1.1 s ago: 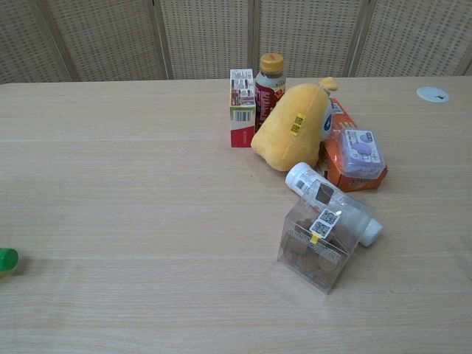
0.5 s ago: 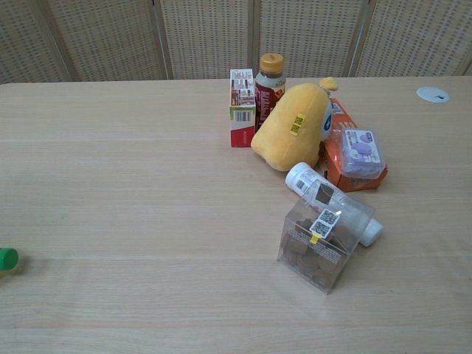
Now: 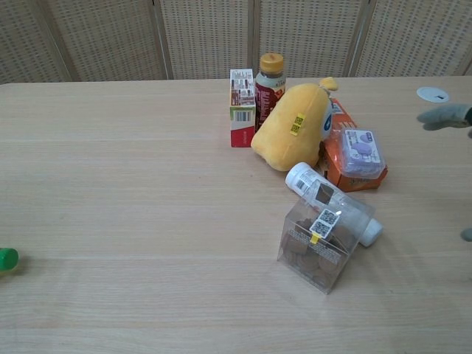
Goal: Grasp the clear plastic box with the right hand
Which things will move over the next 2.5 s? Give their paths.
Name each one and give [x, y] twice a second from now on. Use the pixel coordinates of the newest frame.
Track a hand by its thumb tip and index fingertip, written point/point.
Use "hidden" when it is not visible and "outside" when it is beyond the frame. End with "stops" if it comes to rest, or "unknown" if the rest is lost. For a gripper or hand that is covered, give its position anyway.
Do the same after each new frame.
clear plastic box of brown round pieces: [324, 236] [324, 236] [324, 235] [323, 230] [323, 213] [277, 103]
right robot hand: [462, 235]/[417, 118] [364, 271]/[337, 156] [322, 253]/[313, 153] [310, 245]/[311, 154] [307, 230]/[308, 155] [260, 110]/[268, 52]

